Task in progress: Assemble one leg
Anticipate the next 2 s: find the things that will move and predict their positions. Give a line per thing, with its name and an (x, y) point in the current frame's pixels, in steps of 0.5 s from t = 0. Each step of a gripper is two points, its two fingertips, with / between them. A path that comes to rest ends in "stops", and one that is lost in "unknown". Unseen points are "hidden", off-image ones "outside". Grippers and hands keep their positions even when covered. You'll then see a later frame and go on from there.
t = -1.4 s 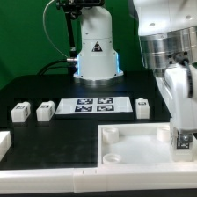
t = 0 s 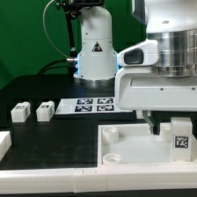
robot gripper: (155, 134)/(195, 136) (162, 133)/(194, 137) (169, 132)/(188, 139) (175, 131)/(179, 141) (175, 127)/(176, 145)

